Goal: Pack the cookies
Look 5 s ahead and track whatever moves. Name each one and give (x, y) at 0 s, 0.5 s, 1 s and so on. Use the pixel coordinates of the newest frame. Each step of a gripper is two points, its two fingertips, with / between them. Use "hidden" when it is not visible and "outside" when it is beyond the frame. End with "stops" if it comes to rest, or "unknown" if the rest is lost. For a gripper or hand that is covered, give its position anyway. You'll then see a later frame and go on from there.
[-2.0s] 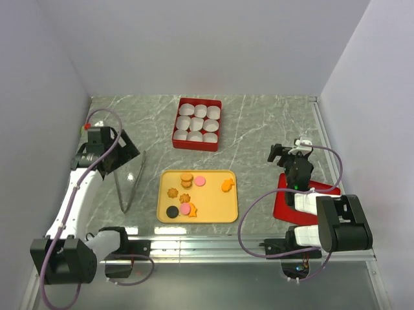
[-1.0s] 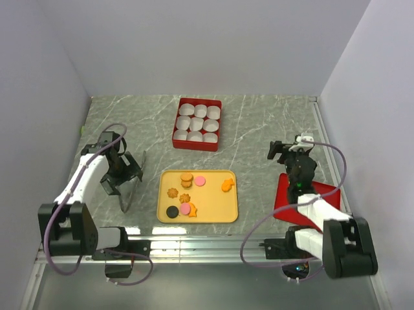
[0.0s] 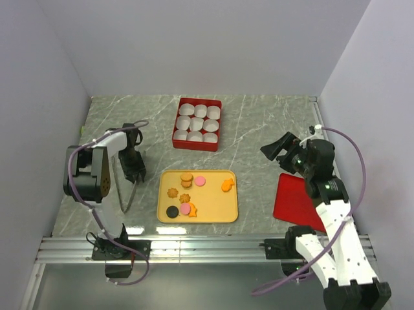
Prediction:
metal tongs: (127, 180) (131, 171) (135, 167) (135, 167) (135, 167) (135, 167) (135, 167) (137, 167) (143, 142) (147, 144) (163, 166)
robot's left gripper: (135, 184)/(142, 181) (142, 154)/(146, 153) (128, 138)/(149, 133) (112, 162)/(132, 151) (121, 183)/(141, 172) (124, 185)/(145, 178) (126, 177)/(145, 172) (130, 175)/(145, 171) (134, 150)/(149, 146) (138, 150)/(153, 147) (154, 172)/(169, 172)
robot's right gripper: (262, 148)/(276, 157) (263, 153)/(279, 162) (265, 155)/(281, 163) (265, 159)/(284, 169) (258, 160)/(279, 166) (259, 161)/(281, 166) (259, 161)/(281, 166) (260, 158)/(282, 164) (256, 153)/(277, 158) (254, 152)/(275, 157) (253, 156)/(273, 162)

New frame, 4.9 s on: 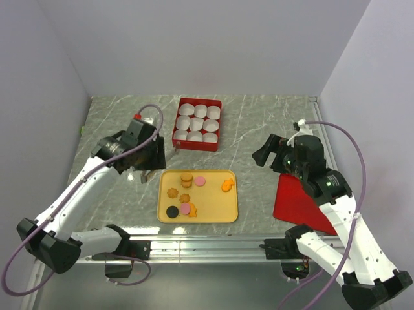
metal tongs: (159, 162) (175, 180) (176, 183) (178, 185) (183, 167) (184, 134) (185, 113) (187, 113) (186, 121) (184, 132) (172, 172)
round orange sandwich cookie: (187, 177) (187, 177) (187, 177) hidden (195, 146) hidden hidden hidden hidden (192, 111) (192, 111)
robot's left gripper: (150, 167)/(165, 166) (166, 185)/(181, 186) (167, 188)/(181, 189) (171, 190)/(183, 191) (176, 176)/(185, 177) (178, 138)/(188, 138) (180, 116)/(188, 115) (183, 117)/(193, 117) (180, 116)/(192, 116) (171, 119)/(184, 119) (164, 179)/(178, 178)
robot's right gripper: (254, 154)/(274, 160) (253, 159)/(273, 165) (254, 160)/(274, 166) (255, 161)/(275, 167) (254, 161)/(274, 167) (253, 159)/(273, 165) (246, 148)/(267, 153) (241, 147)/(263, 149) (240, 148)/(262, 150) (236, 149)/(258, 152) (237, 162)/(257, 166)

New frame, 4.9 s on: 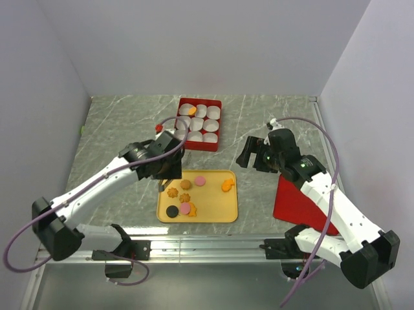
metal tongs: (171, 170) (173, 187) (177, 191) (179, 187) (183, 163) (182, 136) (181, 124) (183, 119) (184, 133) (188, 163) (191, 187)
orange swirl cookie: (186, 184) (186, 184) (186, 184) hidden hidden hidden hidden (185, 126) stops
robot's left gripper: (165, 176)/(179, 176) (165, 192)/(179, 191) (171, 197)/(183, 197) (172, 197)/(180, 197) (181, 167)/(189, 168) (175, 133)/(183, 133) (175, 130)/(184, 129) (176, 126)/(187, 125) (167, 131)/(180, 131) (178, 180)/(191, 182) (183, 191)/(197, 194)
robot's right gripper: (237, 161)/(257, 164) (238, 162)/(258, 166) (240, 161)/(260, 165) (240, 161)/(260, 165) (240, 162)/(260, 166) (243, 158)/(264, 161) (241, 154)/(262, 156) (240, 154)/(262, 156) (240, 154)/(262, 156) (244, 164)/(265, 168) (246, 166)/(267, 170)

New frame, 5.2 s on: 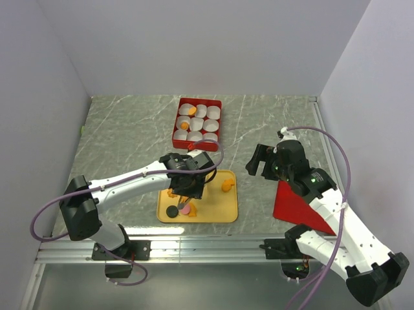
metal tongs: (191, 192) (191, 187) (186, 161) (176, 139) (177, 137) (178, 133) (177, 137) (173, 175) (173, 198) (170, 207) (173, 209)
robot's left gripper: (183, 194)/(196, 196) (184, 193)/(193, 195) (182, 162)/(191, 163) (171, 141)/(179, 141) (172, 143)/(181, 143) (171, 139)/(183, 140) (168, 134)/(179, 134) (163, 181)/(175, 181) (167, 205)/(179, 207) (161, 212)/(173, 213) (166, 212)/(179, 214)
robot's right gripper: (247, 166)/(268, 170) (247, 166)/(268, 170) (248, 167)/(269, 171) (249, 167)/(271, 171) (248, 168)/(270, 171) (247, 168)/(269, 171) (246, 169)/(268, 172) (245, 167)/(266, 171) (246, 169)/(267, 173) (249, 173)/(270, 178) (250, 175)/(270, 180)

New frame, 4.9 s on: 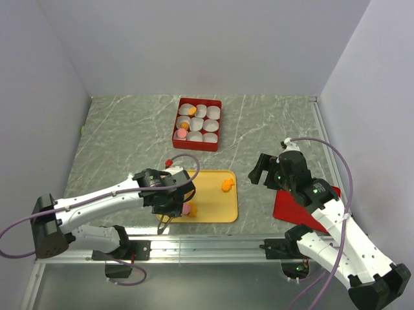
metal tongs: (172, 211) (180, 199) (183, 200) (183, 201) (188, 156) (196, 119) (197, 116) (197, 116) (182, 145) (166, 175) (160, 193)
robot's left gripper: (165, 213)/(177, 214) (171, 203)/(186, 205) (173, 206)/(186, 208) (176, 204)/(185, 206) (183, 159)/(192, 160) (193, 120)/(201, 120) (193, 119)/(201, 118) (190, 119)/(203, 118) (179, 118)/(192, 117) (158, 180)/(172, 179) (151, 199)/(165, 197)
robot's right gripper: (250, 175)/(270, 179) (250, 176)/(270, 180) (250, 176)/(270, 180) (250, 176)/(271, 181) (249, 169)/(270, 174) (242, 152)/(264, 156) (239, 151)/(261, 153) (240, 152)/(262, 154) (239, 154)/(260, 156) (240, 163)/(260, 167) (241, 166)/(261, 170)

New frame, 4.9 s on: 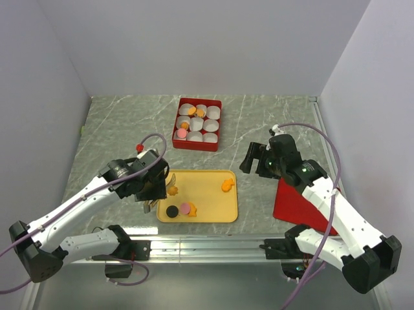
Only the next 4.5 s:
metal tongs: (160, 192) (162, 198) (164, 205) (173, 184) (186, 159) (187, 133) (189, 122) (193, 124) (196, 122) (178, 129)
orange flower-shaped cookie: (172, 191) (172, 191) (171, 190) hidden hidden hidden hidden hidden hidden (196, 122)
robot's left gripper: (150, 198)/(164, 196) (152, 205)/(166, 204) (157, 208)/(167, 208) (165, 191)/(174, 191) (179, 163)/(189, 164) (184, 134)/(192, 134) (184, 122)/(193, 122) (188, 127)/(197, 127) (190, 126)/(200, 126) (171, 132)/(183, 131)

